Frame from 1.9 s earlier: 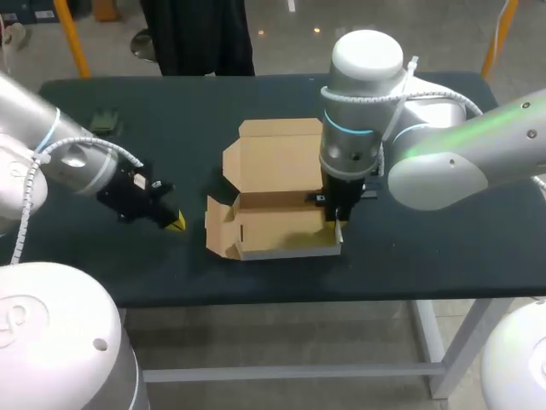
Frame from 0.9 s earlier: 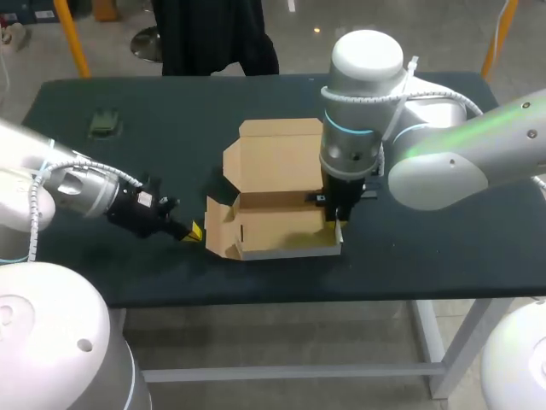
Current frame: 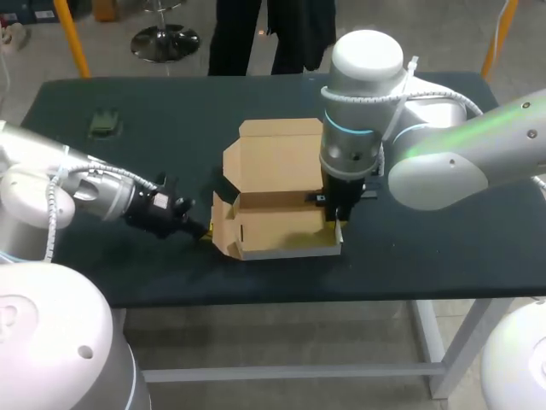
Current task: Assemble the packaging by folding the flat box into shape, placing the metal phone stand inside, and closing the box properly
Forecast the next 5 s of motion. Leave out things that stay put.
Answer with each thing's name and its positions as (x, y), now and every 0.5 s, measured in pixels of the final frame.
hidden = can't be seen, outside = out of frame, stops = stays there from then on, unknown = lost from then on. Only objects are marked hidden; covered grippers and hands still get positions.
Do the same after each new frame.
robot's left gripper: (213, 233) (217, 230) (222, 226) (224, 223) (231, 220) (235, 222) (237, 223) stops

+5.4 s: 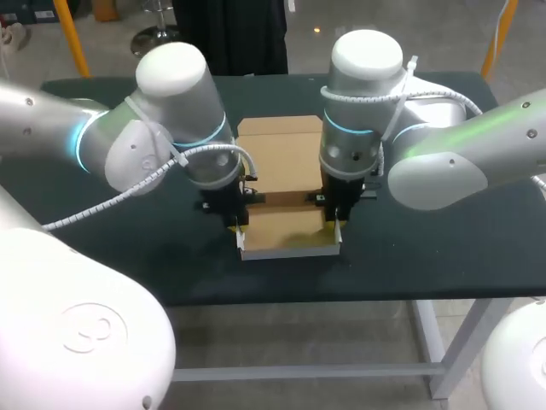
robot's right gripper: (339, 223) (339, 223) (336, 218) (350, 212) (369, 215) (372, 223) (395, 228) (395, 234) (396, 232) (399, 229) (403, 226)

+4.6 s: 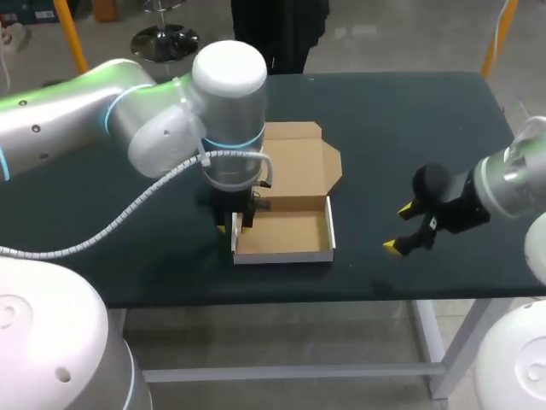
robot's left gripper: (233, 226) (232, 220) (209, 223) (167, 223) (146, 223) (136, 227) (134, 229) (134, 229) (132, 227) (130, 220) (130, 216)
robot's right gripper: (400, 229) (404, 226) (418, 219) (436, 209) (450, 203) (460, 196) (465, 197) (464, 195) (461, 197) stops

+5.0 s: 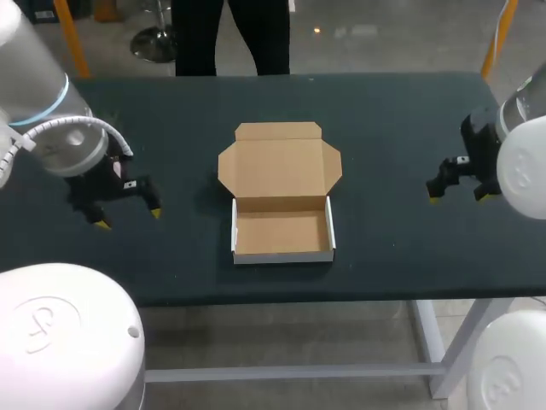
robot's left gripper: (130, 216) (125, 208) (122, 202) (123, 201) (116, 199) (109, 190) (104, 178) (103, 166) (103, 158) (106, 157) (106, 150)

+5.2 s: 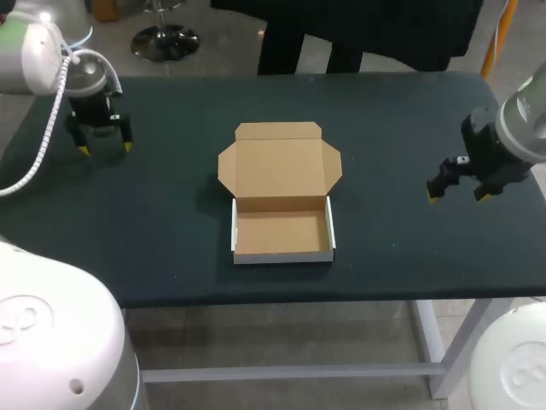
robot's left gripper: (106, 147) (103, 138) (102, 131) (100, 127) (101, 125) (102, 124) (103, 123) (104, 121) (99, 118) (95, 118) (99, 127)
robot's right gripper: (459, 195) (458, 196) (458, 196) (458, 196) (459, 197) (459, 197) (459, 197) (458, 197) (458, 197) (451, 186) (436, 186)

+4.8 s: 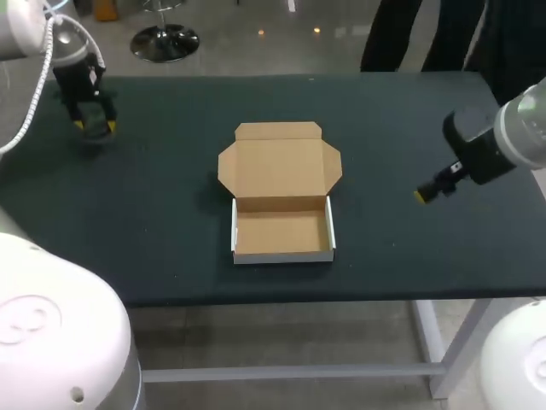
metal phone stand: (95, 126) (96, 133) (107, 143) (133, 155) (149, 167) (176, 174) (207, 186) (238, 201) (260, 211) (266, 214) (273, 218)
robot's left gripper: (97, 123) (100, 132) (102, 136) (135, 148) (150, 160) (173, 168) (202, 180) (237, 197) (266, 208) (277, 214) (276, 213)
robot's right gripper: (441, 183) (429, 193) (434, 193) (405, 201) (400, 212) (401, 217) stops

